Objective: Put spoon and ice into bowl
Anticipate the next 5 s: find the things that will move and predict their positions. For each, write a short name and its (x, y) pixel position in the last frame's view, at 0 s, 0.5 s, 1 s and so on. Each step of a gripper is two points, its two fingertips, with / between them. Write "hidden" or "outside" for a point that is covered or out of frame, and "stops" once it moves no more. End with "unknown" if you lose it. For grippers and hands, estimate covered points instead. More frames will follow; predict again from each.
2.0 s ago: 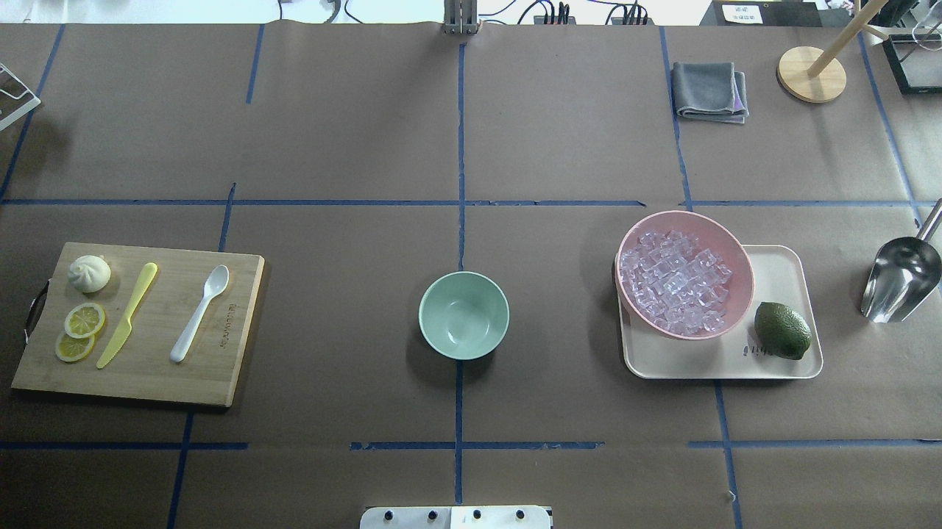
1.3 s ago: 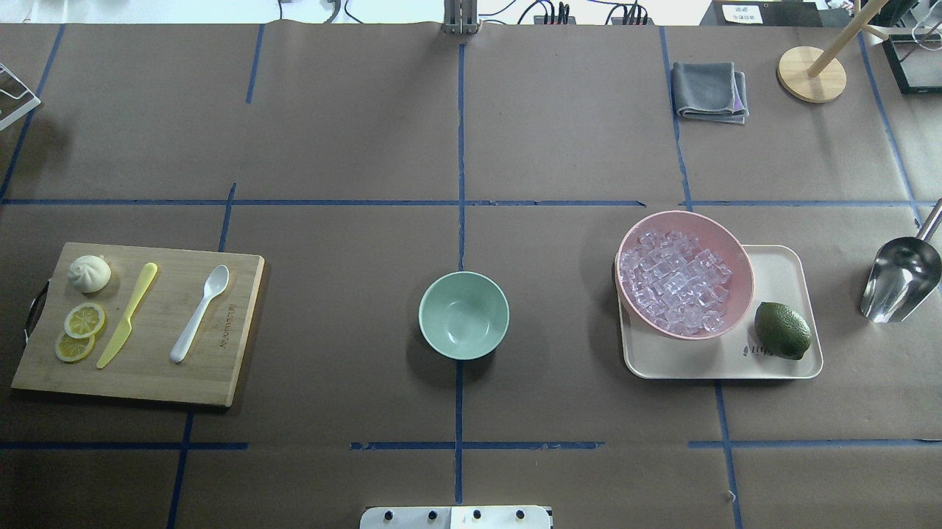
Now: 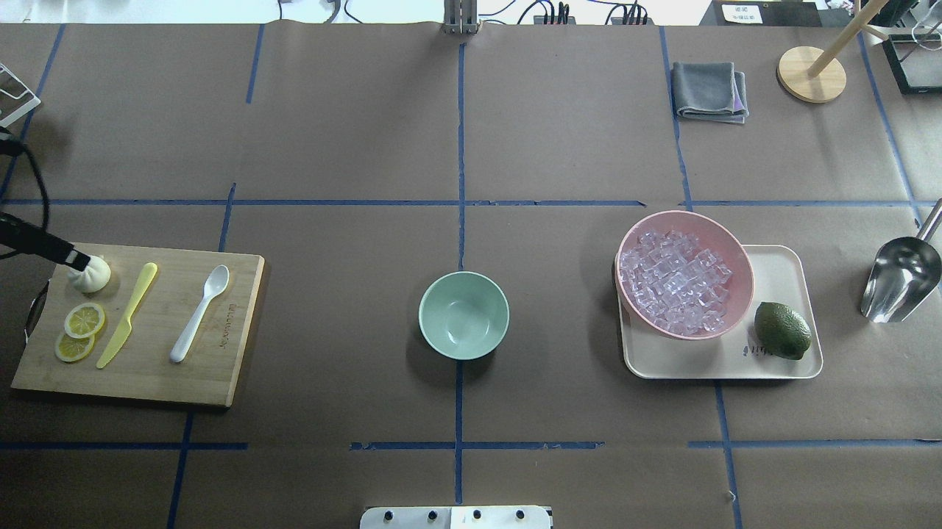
white plastic spoon: (200, 312) (200, 312) (200, 312) (200, 312) (200, 312) (200, 312) (201, 310) (228, 300) (340, 310) (405, 320) (452, 331)
robot's left gripper: (41, 247)/(84, 265) (148, 269)/(191, 296) (164, 291)/(206, 317) (176, 296)/(217, 322) (184, 300)/(217, 321) (192, 307)/(209, 317) (198, 310)/(205, 315) (230, 296)/(237, 300) (335, 305)/(345, 307) (415, 323)/(425, 325) (448, 327)/(458, 329)

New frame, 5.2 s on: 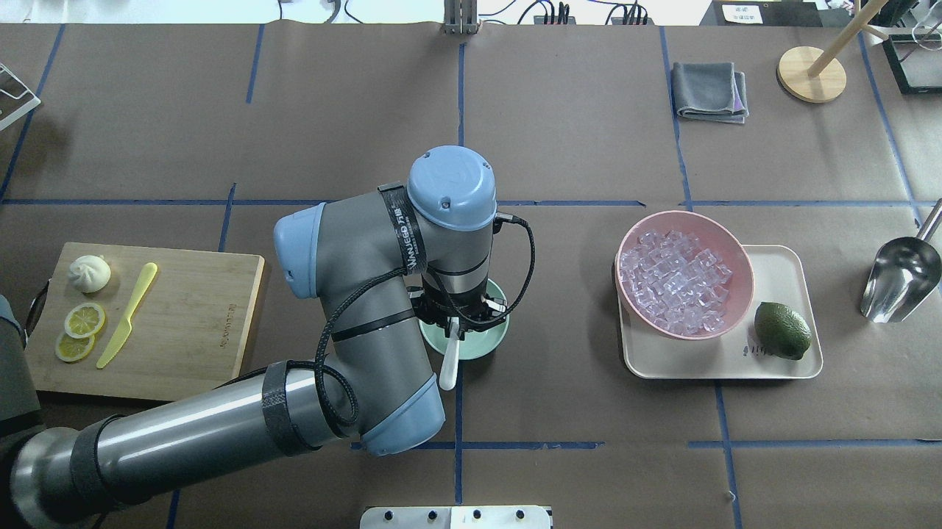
clear ice cube: (681, 289) (681, 289) (681, 289) (681, 289) (681, 289) (681, 289) (681, 289) (681, 289) (680, 289) (672, 287) (585, 286)
robot's left gripper: (450, 332)/(460, 333) (442, 333)/(467, 337) (432, 311)/(474, 317) (345, 265)/(388, 271) (266, 255)/(310, 264) (250, 260)/(297, 269) (248, 261)/(298, 270) (249, 262)/(298, 271) (249, 262)/(299, 271) (249, 261)/(298, 270) (215, 268)/(266, 278)
robot's right gripper: outside outside outside (858, 227)/(906, 226) (726, 223)/(778, 234) (674, 262)/(727, 284) (654, 279)/(703, 304) (661, 276)/(702, 297) (664, 281)/(694, 296) (665, 283)/(678, 290) (581, 264)/(594, 271)

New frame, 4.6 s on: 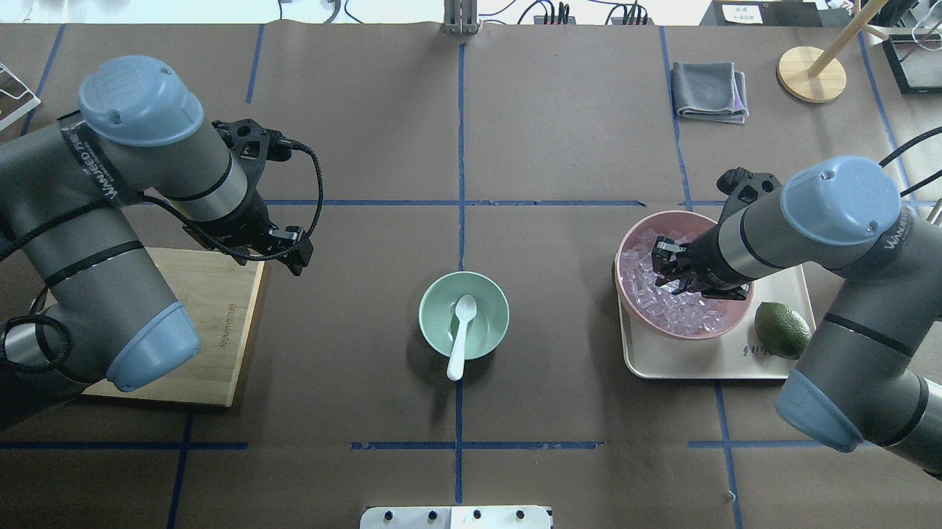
clear ice cube: (670, 287) (562, 285) (486, 299) (458, 312) stops
robot's left gripper: (247, 260)/(297, 270) (204, 268)/(256, 278) (177, 268)/(238, 278) (176, 268)/(238, 278) (175, 267)/(238, 277) (119, 257)/(182, 271) outside/(35, 241) outside outside outside outside
robot's right gripper: (658, 280)/(670, 287) (555, 273)/(569, 280) (474, 300)/(487, 306) (453, 303)/(482, 315) (450, 288)/(505, 312) (577, 230)/(632, 259) (777, 210)/(834, 227) (927, 232)/outside outside outside outside

